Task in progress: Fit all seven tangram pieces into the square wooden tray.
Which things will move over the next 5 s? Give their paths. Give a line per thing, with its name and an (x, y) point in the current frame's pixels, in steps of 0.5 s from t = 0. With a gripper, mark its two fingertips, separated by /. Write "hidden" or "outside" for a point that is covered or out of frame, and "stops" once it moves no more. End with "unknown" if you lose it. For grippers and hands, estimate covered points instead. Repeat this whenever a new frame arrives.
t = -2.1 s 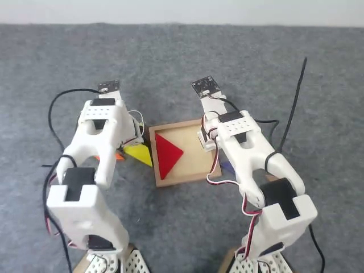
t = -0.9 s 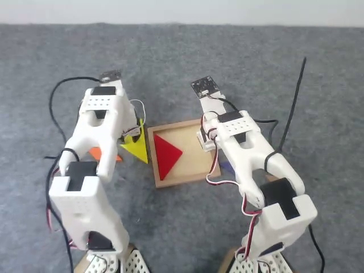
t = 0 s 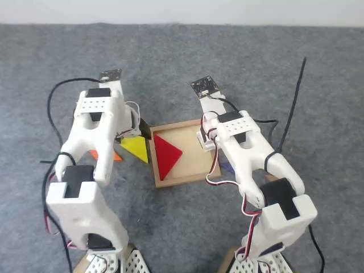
square wooden tray: (183, 152) (183, 152) (183, 152) (183, 152) (183, 152) (184, 152) (184, 152) (184, 152) (181, 152) (177, 154) (173, 156)
large red triangle: (166, 155) (166, 155) (166, 155) (166, 155) (166, 155) (167, 155) (166, 155) (166, 154) (164, 155) (161, 158) (157, 161)
large yellow triangle: (136, 142) (136, 142) (131, 144) (132, 146) (133, 148) (136, 149) (136, 149) (137, 147) (137, 143) (136, 139) (136, 135)
left gripper: (119, 142)/(150, 138) (117, 144)/(148, 140) (115, 146)/(146, 140) (116, 148)/(146, 144) (108, 158)/(139, 150) (120, 158)/(148, 147) (119, 157)/(147, 146) (120, 153)/(148, 144) (120, 149)/(148, 140) (121, 145)/(148, 137) (122, 141)/(148, 133)
right gripper: (210, 147)/(218, 144) (210, 147)/(218, 144) (210, 147)/(218, 144) (210, 147)/(218, 144) (210, 147)/(218, 144) (210, 147)/(219, 144) (210, 146)/(219, 143) (210, 146)/(218, 143) (207, 147)/(216, 144) (203, 148)/(212, 145) (199, 149)/(208, 146)

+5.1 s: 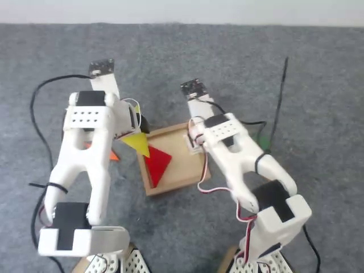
square wooden tray: (172, 156) (154, 154) stops
large red triangle: (156, 162) (138, 159) stops
large yellow triangle: (136, 134) (129, 130) (129, 130) (143, 138) (143, 137) (143, 136) (143, 136) (143, 137) (143, 139) (152, 141) (156, 140)
left gripper: (122, 140)/(148, 133) (114, 138)/(140, 129) (114, 138)/(140, 128) (129, 144)/(155, 136) (130, 144)/(154, 132) (131, 144)/(153, 128) (133, 145)/(152, 127) (135, 148)/(150, 128) (137, 151)/(148, 129) (147, 154)/(156, 131) (144, 154)/(164, 115)
right gripper: (198, 149)/(207, 146) (180, 145)/(189, 144) (183, 142)/(195, 140) (230, 129)/(241, 130) stops

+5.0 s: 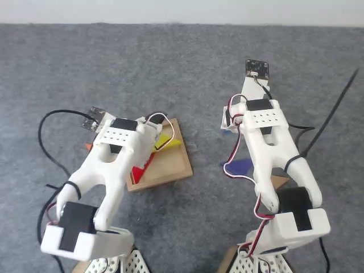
large yellow triangle: (156, 140) (155, 139) (155, 139) (155, 139) (154, 138) (152, 135) (152, 135) (149, 131) (149, 135) stops
left gripper: (144, 154)/(164, 115) (121, 138)/(150, 102) (72, 149)/(106, 119) (73, 152)/(92, 145) (71, 153)/(78, 146) (71, 153)/(79, 146) (76, 154)/(85, 146) stops
right gripper: (230, 130)/(241, 131) (225, 134)/(235, 133) (180, 170)/(188, 163) (170, 169)/(178, 162) (174, 154)/(181, 148) (172, 148)/(180, 142) (159, 141)/(166, 135) (151, 133)/(158, 127) (158, 132)/(165, 125) (171, 141)/(179, 135) (176, 147)/(184, 141)

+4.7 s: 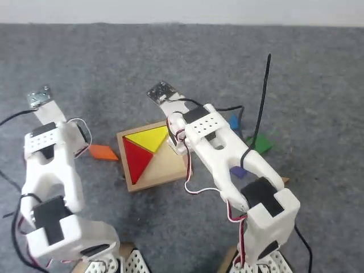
square wooden tray: (154, 155) (154, 155) (158, 151) (163, 148) (167, 144) stops
large red triangle: (136, 159) (136, 159) (141, 154) (145, 150) (150, 145) stops
large yellow triangle: (148, 137) (148, 137) (154, 134) (160, 131) (166, 127) stops
left gripper: (77, 154)/(86, 146) (77, 154)/(86, 146) (77, 154)/(86, 146) (77, 154)/(86, 146) (77, 154)/(86, 146) (80, 155)/(90, 149) (87, 158)/(97, 154) (91, 158)/(101, 154) (92, 158)/(102, 154) (94, 158)/(104, 154) (96, 158)/(106, 155)
right gripper: (178, 148)/(186, 142) (174, 146)/(182, 140) (179, 141)/(187, 137) (184, 137)/(193, 135) (189, 133)/(198, 132) (191, 134)/(201, 132) (197, 140)/(211, 136) (210, 145)/(225, 140) (224, 141)/(241, 138) (232, 153)/(248, 146) (240, 181)/(253, 169)

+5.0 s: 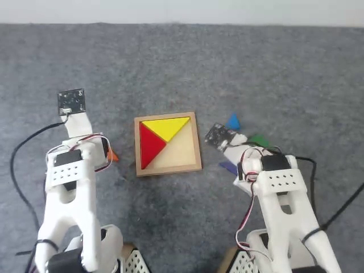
purple triangle: (238, 167) hidden hidden hidden hidden (246, 175) (247, 175) hidden hidden (250, 179) hidden
right gripper: (240, 181)/(253, 169) (236, 187)/(242, 169) (235, 186)/(239, 167) (237, 183)/(239, 163) (239, 179)/(239, 159) (245, 187)/(244, 165) (254, 193)/(251, 167) (255, 194)/(249, 168) (256, 195)/(248, 169) (255, 191)/(250, 167) (252, 194)/(247, 168)

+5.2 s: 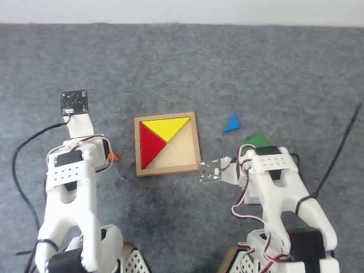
right gripper: (249, 196)/(245, 169) (245, 195)/(243, 169) (244, 192)/(244, 169) (244, 190)/(244, 168) (248, 190)/(246, 167) (255, 195)/(250, 169) (262, 199)/(253, 172) (266, 199)/(254, 173) (264, 193)/(255, 170) (262, 193)/(253, 170) (260, 197)/(249, 172)

